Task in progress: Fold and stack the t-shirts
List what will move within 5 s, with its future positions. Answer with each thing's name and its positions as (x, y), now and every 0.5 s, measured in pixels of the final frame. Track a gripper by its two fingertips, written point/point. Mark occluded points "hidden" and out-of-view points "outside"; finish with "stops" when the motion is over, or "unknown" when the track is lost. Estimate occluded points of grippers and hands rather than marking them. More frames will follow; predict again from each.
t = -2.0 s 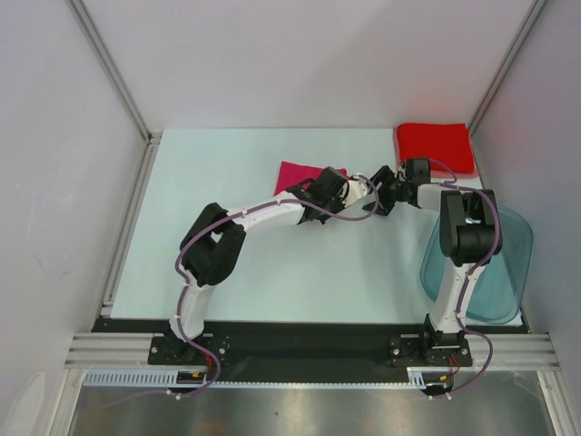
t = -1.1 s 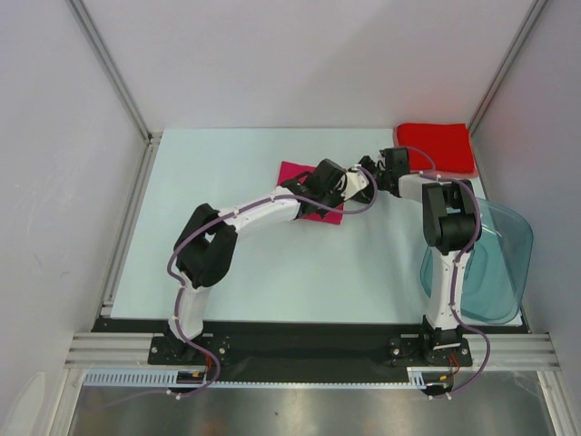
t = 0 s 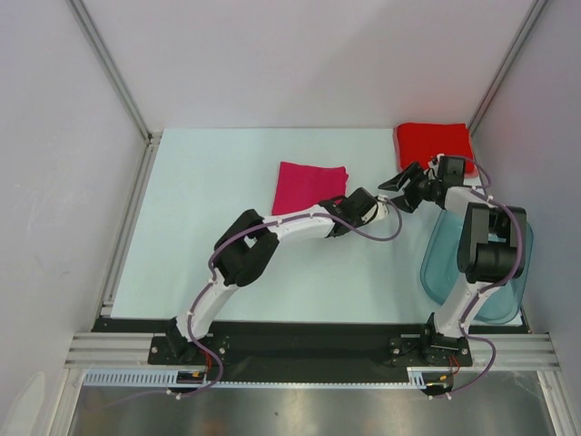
folded magenta t-shirt: (310, 192) (310, 192) (310, 192) (310, 192) (312, 192) (319, 193) (357, 188) (416, 159) (411, 146) (413, 142) (414, 140)
robot's left gripper: (336, 214)/(339, 222) (336, 218)/(336, 218) (328, 207)/(328, 207) (329, 203)/(329, 203) (329, 204)/(329, 204) (322, 209)/(329, 217) (287, 216)/(295, 221) (282, 224)/(290, 229) (283, 230)/(290, 234) stops
robot's right gripper: (380, 187)/(388, 201) (375, 185)/(382, 199) (352, 181)/(359, 195) (334, 185)/(341, 196) (334, 180)/(338, 186) (342, 177)/(342, 177) (378, 164)/(378, 164) (407, 132)/(407, 132) (417, 112)/(417, 112) stops

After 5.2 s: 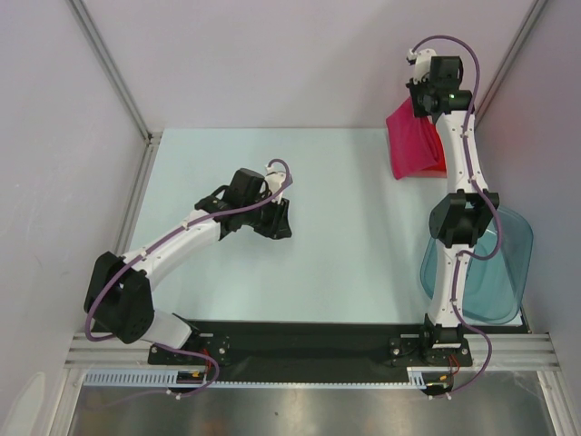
folded magenta t-shirt: (414, 140) (424, 133) (419, 132) (418, 131) (421, 132) (425, 137) (429, 141) (432, 144) stops
robot's right gripper: (418, 108)/(418, 108) (431, 99)/(431, 99) (430, 99)/(430, 99) (424, 99)/(424, 99) (427, 100)/(427, 100) (431, 104)/(431, 104) (437, 111)/(437, 111) (447, 116)/(447, 116) (450, 125)/(461, 123) (452, 119)/(477, 116) (455, 110)/(460, 111)

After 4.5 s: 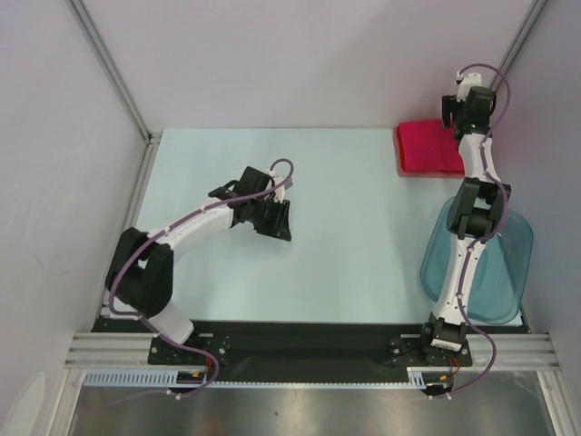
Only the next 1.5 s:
robot's left gripper: (284, 237)/(290, 238) (278, 240)/(285, 242) (280, 238)/(292, 242) (271, 240)/(290, 245)
robot's right gripper: (451, 117)/(476, 114) (454, 113)/(458, 113) (383, 149)/(398, 155) (351, 224)/(367, 240)

